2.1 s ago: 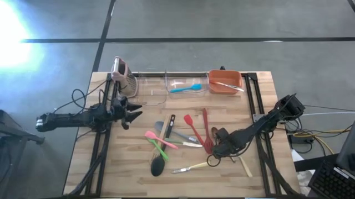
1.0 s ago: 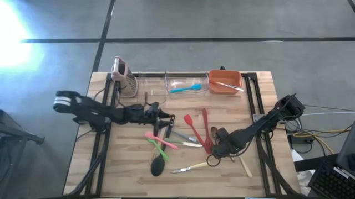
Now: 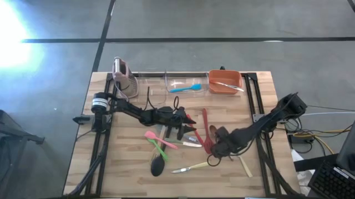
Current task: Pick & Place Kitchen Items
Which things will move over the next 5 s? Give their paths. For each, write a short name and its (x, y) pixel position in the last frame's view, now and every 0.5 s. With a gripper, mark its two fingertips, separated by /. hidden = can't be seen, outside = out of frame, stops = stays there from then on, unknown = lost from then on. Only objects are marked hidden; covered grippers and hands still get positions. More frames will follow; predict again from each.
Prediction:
brown wooden spoon: (221, 143) (208, 132) (202, 131) (198, 130) (198, 130) (194, 127) (179, 108) hidden (155, 82) (153, 84) (151, 88)
robot's left gripper: (196, 123)/(197, 129) (197, 124)/(197, 129) (199, 127)/(198, 133) (200, 126)/(199, 132) (200, 128)/(199, 129) (199, 130)/(198, 131) (190, 118)/(190, 120) (162, 77)/(163, 79) (156, 76)/(157, 77) (153, 79)/(154, 80) (152, 86)/(153, 86)
robot's right gripper: (221, 143)/(221, 142) (207, 132)/(207, 132) (201, 131)/(201, 130) (198, 130)/(198, 130) (197, 130)/(197, 130) (198, 132)/(200, 129) (212, 129)/(216, 124) (219, 127)/(222, 123) (221, 125)/(225, 121) stops

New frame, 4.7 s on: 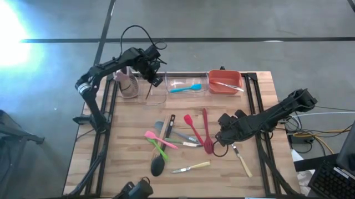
brown wooden spoon: (151, 86) (150, 89) (151, 90) (151, 91) (151, 91) (152, 92) stops
robot's left gripper: (153, 81)/(154, 82) (152, 87)/(153, 87) (153, 89)/(153, 90) (154, 88)/(155, 89) (155, 87)/(156, 88) (153, 86)/(155, 88) (152, 80)/(155, 82) (155, 70)/(156, 72) (164, 84)/(164, 84) (166, 104)/(166, 104) (161, 109)/(161, 110)
robot's right gripper: (223, 126)/(227, 122) (223, 126)/(226, 122) (223, 125)/(226, 121) (223, 125)/(226, 121) (223, 124)/(226, 120) (223, 124)/(226, 120) (223, 124)/(226, 120) (223, 123)/(225, 121) (223, 123)/(225, 121) (214, 127)/(215, 125) (198, 137)/(199, 134)

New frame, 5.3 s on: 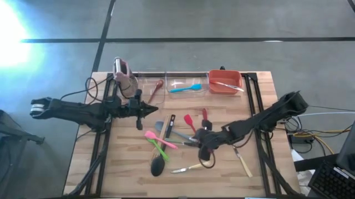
green-handled knife: (184, 143) (184, 143) (184, 143) (184, 143) (184, 143) (184, 143) (184, 143) (185, 144) (188, 141) (196, 133) (216, 103)
robot's right gripper: (191, 143)/(192, 138) (184, 148)/(184, 140) (182, 148)/(182, 141) (181, 146)/(182, 139) (181, 146)/(182, 139) (180, 146)/(180, 139) (179, 147)/(179, 142) (179, 143)/(180, 142) (178, 142)/(179, 141) (189, 130)/(189, 129) (212, 100)/(213, 99)

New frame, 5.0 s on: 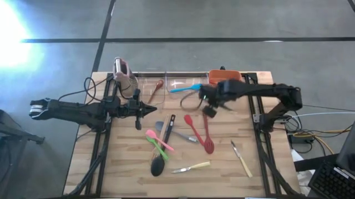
green-handled knife: (216, 103) (230, 84) (228, 84) (226, 85) (224, 87) stops
robot's left gripper: (157, 108)/(157, 108) (157, 108)/(157, 108) (157, 107)/(157, 108) (157, 107)/(157, 108) (157, 107)/(157, 108) (157, 107)/(157, 108) (157, 107)/(157, 108) (157, 107)/(157, 108) (155, 113)/(155, 117) (153, 126)/(151, 131) (158, 131)/(156, 136)
robot's right gripper: (212, 100)/(213, 99) (227, 84)/(227, 83) (227, 86)/(228, 85) (224, 86)/(225, 85) (223, 86)/(224, 84) (221, 85)/(224, 80) (222, 82)/(224, 79) (219, 89)/(221, 86) (214, 105)/(215, 103) stops

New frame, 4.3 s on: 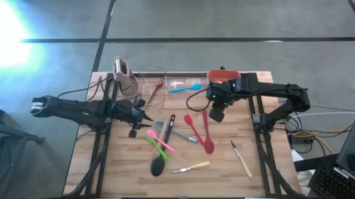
robot's left gripper: (153, 121)/(152, 126) (156, 130)/(154, 134) (159, 133)/(157, 137) (158, 143)/(155, 147) (163, 149)/(160, 153) (171, 145)/(168, 149) (170, 146)/(167, 150) (171, 146)/(168, 149) (172, 147)/(170, 150) (170, 145)/(169, 147) (167, 138)/(166, 140)

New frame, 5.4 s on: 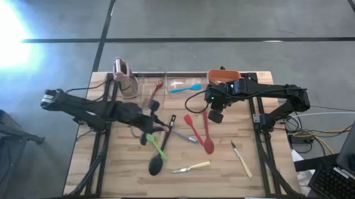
pink silicone spatula: (157, 125) (151, 120) (159, 115) (175, 112) (178, 110) (179, 111) (179, 110) (188, 101) (203, 81) (199, 71) (192, 74)
robot's left gripper: (168, 126)/(168, 129) (149, 116)/(149, 119) (166, 113)/(166, 115) (181, 110)/(181, 112) (182, 107)/(181, 110) (182, 109)/(181, 112) (183, 109)/(182, 112) (185, 102)/(183, 111) (185, 107)/(183, 117) (176, 109)/(173, 119) (173, 102)/(173, 112)
robot's right gripper: (212, 107)/(212, 105) (187, 112)/(187, 110) (183, 115)/(183, 113) (184, 112)/(185, 106) (180, 115)/(182, 106) (176, 111)/(177, 106) (178, 109)/(178, 109) (187, 103)/(187, 102) (203, 83)/(203, 83) (198, 73)/(198, 73) (191, 77)/(191, 76)

